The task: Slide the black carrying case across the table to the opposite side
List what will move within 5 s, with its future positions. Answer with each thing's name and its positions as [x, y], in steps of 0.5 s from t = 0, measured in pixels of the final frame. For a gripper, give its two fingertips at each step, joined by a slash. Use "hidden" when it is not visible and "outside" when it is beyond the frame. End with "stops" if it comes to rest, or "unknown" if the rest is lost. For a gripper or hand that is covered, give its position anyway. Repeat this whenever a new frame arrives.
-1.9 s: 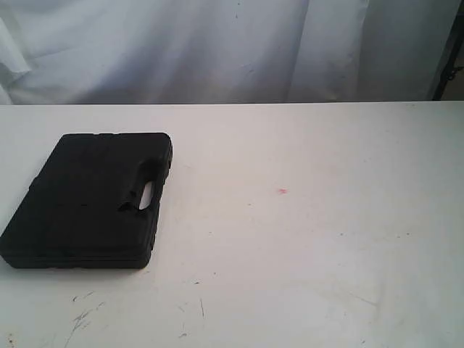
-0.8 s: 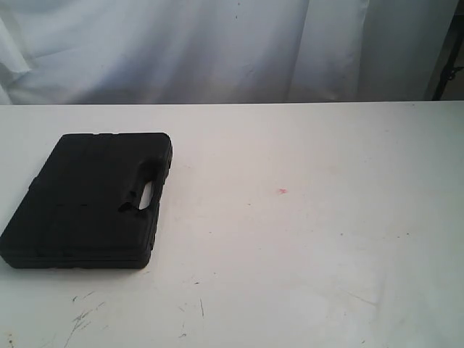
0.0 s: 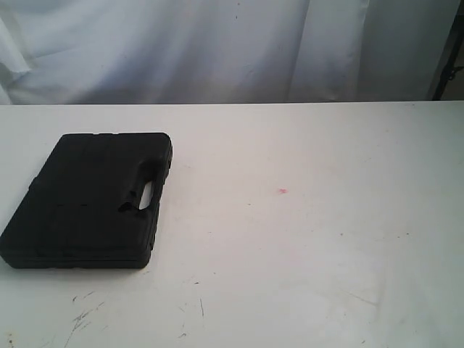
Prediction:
black carrying case: [93, 200] [93, 200] [93, 200] [93, 200] [93, 200] [93, 200] [93, 200] [110, 203] [138, 210] [171, 216] [187, 217]
robot's left gripper: outside [8, 144]/[8, 144] [89, 163]/[89, 163] [146, 164]/[146, 164] [145, 187]/[163, 187] [156, 186]/[178, 186] [156, 195]/[177, 195] [163, 202]/[172, 202] [205, 212]/[214, 211] [240, 216]/[249, 214] [256, 216]/[265, 213]

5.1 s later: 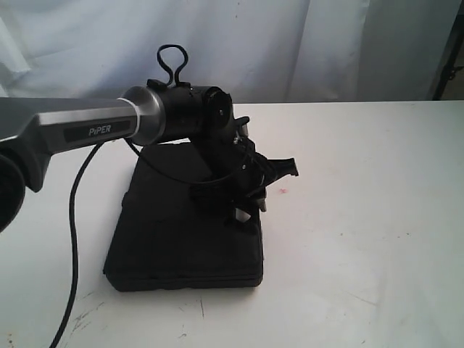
black carrying case: [191, 217] [215, 214] [218, 212] [217, 211] [213, 210] stops
robot's left gripper: [260, 213]/[270, 210] [285, 212]/[295, 210] [287, 209]/[296, 207] [282, 210]/[307, 206] [284, 187]/[317, 182] [285, 158]/[286, 158] [223, 108]/[223, 108] [101, 142]/[101, 142] [13, 125]/[13, 125] outside outside

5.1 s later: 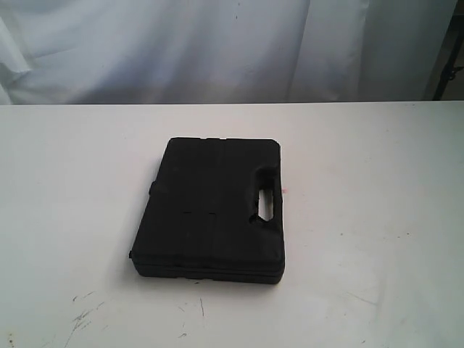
robot's right gripper: outside outside outside outside outside outside outside outside outside [455, 181]/[455, 181] [437, 193]/[437, 193]

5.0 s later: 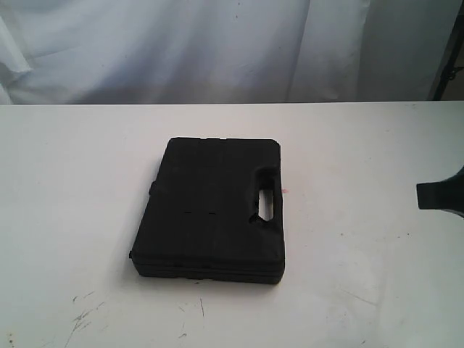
black carrying case: [213, 210] [213, 210] [213, 210] [213, 210] [213, 210] [213, 210] [214, 210] [227, 210] [275, 208] [320, 206] [343, 204]
robot's right gripper: [437, 193]/[437, 193] [375, 145]/[375, 145] [322, 155]/[322, 155] [285, 176]/[288, 176] [258, 177]/[289, 181] [265, 186]/[295, 188] [268, 200]/[293, 203] [284, 202]/[294, 202] [334, 202]/[344, 201] [370, 198]/[380, 198] [398, 196]/[409, 196]

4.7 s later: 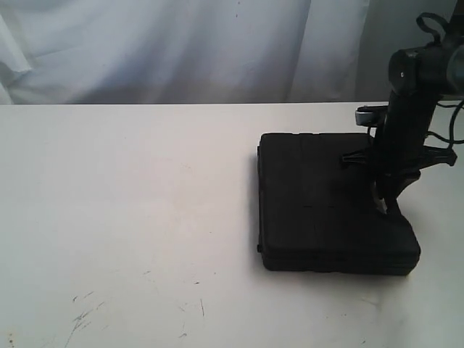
black carrying case: [333, 204] [350, 203] [362, 202] [365, 202] [363, 202] [359, 203] stops
robot's right gripper: [381, 197]/[392, 197] [405, 196]/[416, 195] [413, 196]/[424, 195] [412, 196]/[422, 196] [407, 196]/[417, 196] [403, 197]/[413, 197] [396, 185]/[423, 185] [423, 98]/[426, 99] [463, 64]/[463, 64] outside outside

